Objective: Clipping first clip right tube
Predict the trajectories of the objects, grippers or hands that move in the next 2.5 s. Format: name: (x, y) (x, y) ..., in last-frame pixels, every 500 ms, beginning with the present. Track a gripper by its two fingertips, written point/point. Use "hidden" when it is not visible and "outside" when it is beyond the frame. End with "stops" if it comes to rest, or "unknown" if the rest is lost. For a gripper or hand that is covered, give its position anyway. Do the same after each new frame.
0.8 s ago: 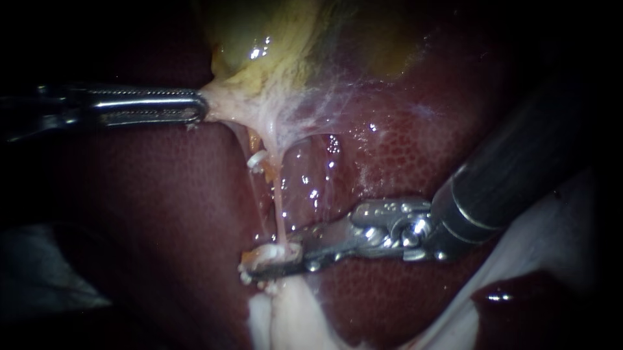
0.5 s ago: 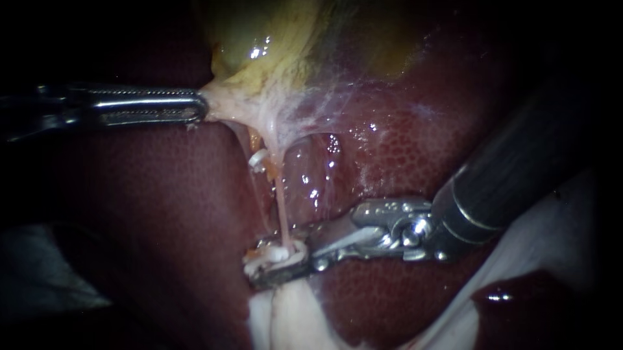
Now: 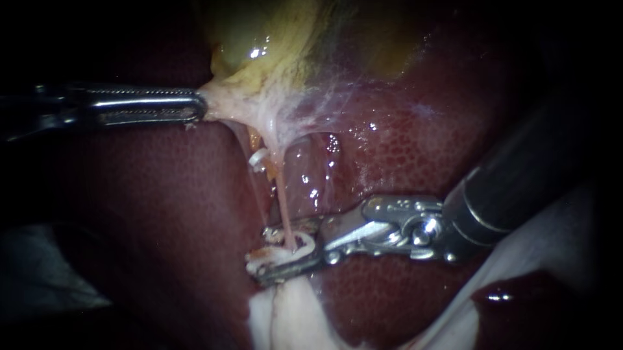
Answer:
white surgical clip: (284, 251) (280, 254) (277, 257) (273, 261) (270, 266) (267, 269)
right gripper: (253, 278)/(265, 234) (250, 282)/(254, 238) (247, 286)/(246, 242) (243, 286)/(242, 252) (240, 286)/(239, 262) (237, 286)/(237, 270)

